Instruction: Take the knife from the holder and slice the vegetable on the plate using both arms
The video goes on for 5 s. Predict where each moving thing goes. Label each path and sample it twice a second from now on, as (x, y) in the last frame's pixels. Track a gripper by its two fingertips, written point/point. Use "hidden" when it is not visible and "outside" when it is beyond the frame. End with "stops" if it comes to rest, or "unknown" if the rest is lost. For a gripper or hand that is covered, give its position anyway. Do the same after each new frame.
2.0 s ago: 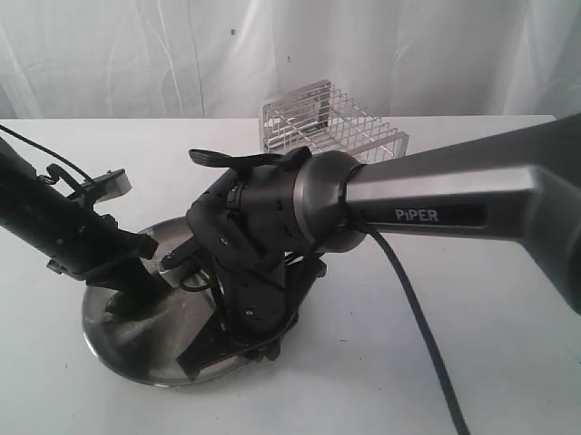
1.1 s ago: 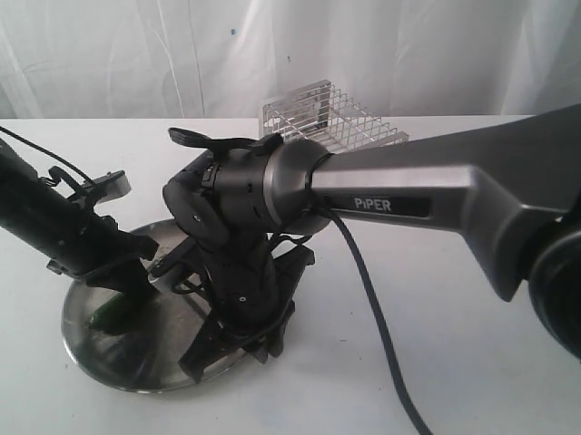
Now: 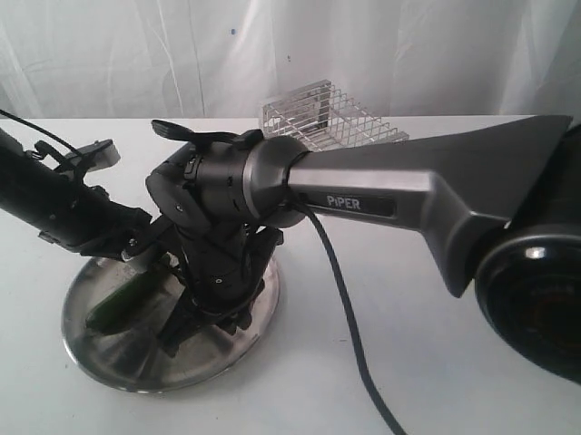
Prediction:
robot's left gripper: (154, 261)/(156, 261) (156, 253)/(158, 253) (152, 250)/(155, 250) (150, 259)/(153, 259) (158, 251)/(161, 251) (155, 242)/(158, 242) (126, 270)/(128, 271) (137, 291)/(139, 292) (148, 309)/(150, 309) stops
robot's right gripper: (225, 336)/(236, 323) (233, 319)/(244, 307) (232, 326)/(243, 313) (236, 341)/(247, 329) (237, 342)/(248, 330) (239, 344)/(249, 331) (238, 344)/(249, 331) (238, 344)/(249, 331) (246, 348)/(256, 335) (250, 348)/(260, 334) (252, 348)/(262, 334)

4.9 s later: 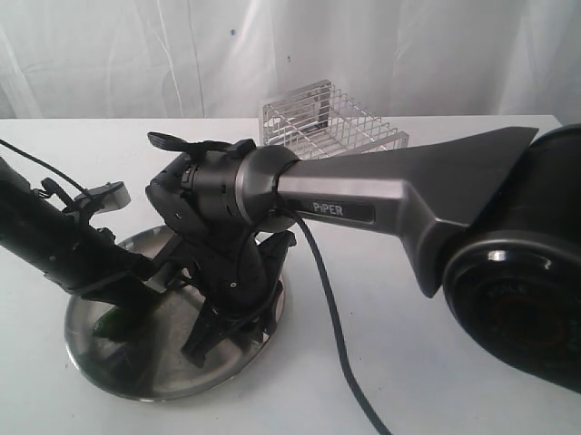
knife: hidden hidden hidden hidden (232, 306) (233, 306) (223, 300) (222, 302) (219, 296) (204, 283) (193, 282)
robot's left gripper: (150, 308)/(152, 308) (153, 310)/(155, 310) (158, 311)/(160, 311) (159, 313)/(162, 313) (163, 314)/(165, 314) (154, 254)/(157, 254) (154, 255)/(157, 255) (155, 252)/(157, 252) stops
robot's right gripper: (252, 347)/(262, 333) (253, 345)/(263, 331) (263, 350)/(273, 336) (268, 356)/(277, 341) (271, 355)/(280, 340) (286, 358)/(295, 342) (278, 342)/(286, 327) (272, 345)/(280, 330) (284, 353)/(292, 337) (260, 334)/(268, 320) (239, 328)/(248, 314)

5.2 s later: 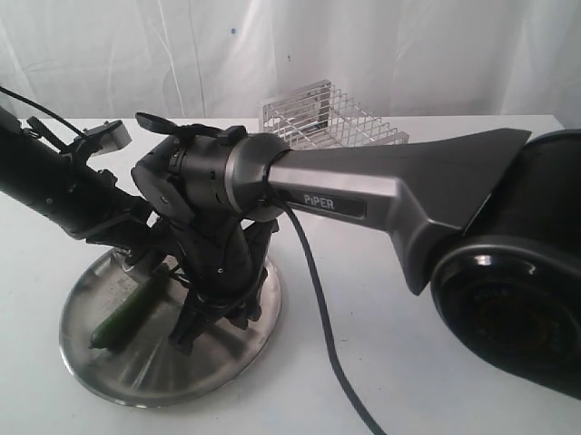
round steel plate: (170, 314) (170, 314) (173, 318) (180, 323) (180, 324) (189, 326) stops
green cucumber: (130, 307) (129, 308) (133, 312) (139, 316) (140, 316) (148, 319) (150, 304) (151, 289) (153, 273) (153, 252) (153, 248)
knife: (189, 281) (189, 289) (198, 295) (212, 300) (216, 302) (218, 304) (219, 295) (221, 287) (228, 278) (257, 268) hidden
robot's left gripper: (158, 251)/(161, 251) (159, 251)/(161, 251) (159, 251)/(161, 251) (160, 260)/(164, 260) (125, 319)/(156, 325) (142, 334)/(162, 338) (148, 302)/(168, 306) (147, 290)/(167, 295) (146, 271)/(166, 275) (143, 250)/(163, 255) (145, 251)/(165, 255)
robot's right gripper: (238, 330)/(248, 316) (242, 338)/(251, 324) (257, 350)/(266, 336) (280, 351)/(289, 336) (287, 355)/(295, 339) (289, 356)/(297, 340) (289, 348)/(297, 333) (288, 349)/(296, 334) (285, 326)/(294, 311) (318, 322)/(328, 306) (302, 341)/(309, 322)

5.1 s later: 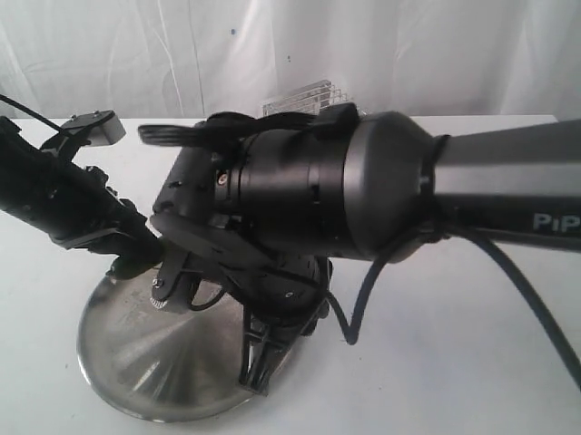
green cucumber: (153, 248) (154, 251) (159, 255) (161, 256) (152, 295) (159, 326) (161, 334) (160, 338) stops
knife: hidden hidden hidden hidden hidden hidden hidden hidden (241, 315) (232, 319) (222, 315)
robot's left gripper: (145, 252)/(166, 256) (149, 256)/(169, 259) (153, 258)/(173, 260) (154, 261)/(173, 263) (147, 295)/(166, 298) (152, 328)/(172, 331) (157, 345)/(191, 343) (130, 290)/(167, 297) (126, 282)/(164, 289) (121, 264)/(155, 264) (134, 256)/(144, 255)
robot's right gripper: (304, 328)/(310, 309) (306, 262)/(304, 243) (335, 204)/(334, 187) (351, 200)/(352, 183) (354, 233)/(357, 216) (351, 273)/(358, 256) (337, 317)/(346, 300) (318, 360)/(329, 343) (302, 379)/(314, 362) (292, 381)/(303, 364) (275, 371)/(286, 353)

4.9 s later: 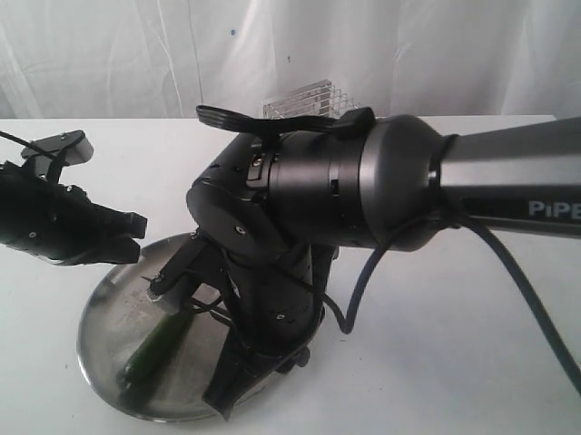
robot's left gripper: (131, 255)/(141, 254) (142, 261)/(151, 259) (142, 262)/(151, 259) (142, 261)/(152, 259) (137, 279)/(151, 275) (146, 274)/(153, 272) (157, 285)/(163, 282) (161, 283)/(167, 280) (162, 274)/(168, 273) (160, 301)/(166, 300) (168, 273)/(174, 271)

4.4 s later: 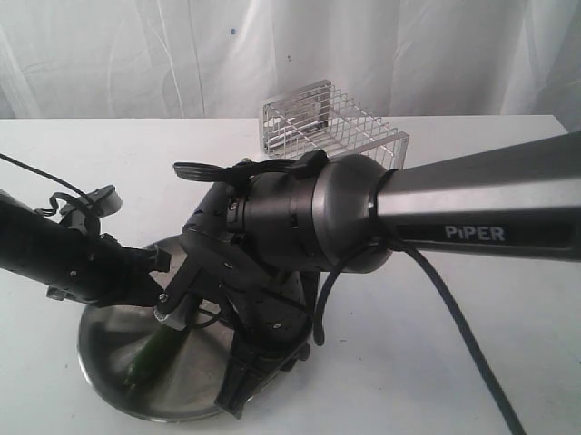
round steel plate: (190, 325) (188, 326) (186, 327) (184, 329) (181, 332) stops
green cucumber: (162, 342) (159, 343) (157, 344) (154, 345) stops
knife: (221, 319) (221, 322) (221, 325) (220, 328) (219, 331) (218, 333) (218, 333) (218, 333) (234, 340) (226, 331) (222, 331)
robot's left gripper: (161, 300)/(167, 299) (168, 273)/(174, 271) (170, 282)/(176, 280) (170, 284)/(176, 282) (173, 299)/(179, 297) (172, 244)/(178, 243) (137, 315)/(147, 315) (142, 324)/(164, 324) (152, 343)/(174, 344) stops
robot's right gripper: (280, 366)/(289, 350) (280, 381)/(289, 364) (279, 384)/(288, 367) (280, 391)/(289, 375) (280, 391)/(289, 375) (281, 392)/(290, 376) (284, 393)/(292, 376) (284, 393)/(293, 376) (291, 396)/(300, 379) (302, 392)/(309, 375) (294, 389)/(301, 372)

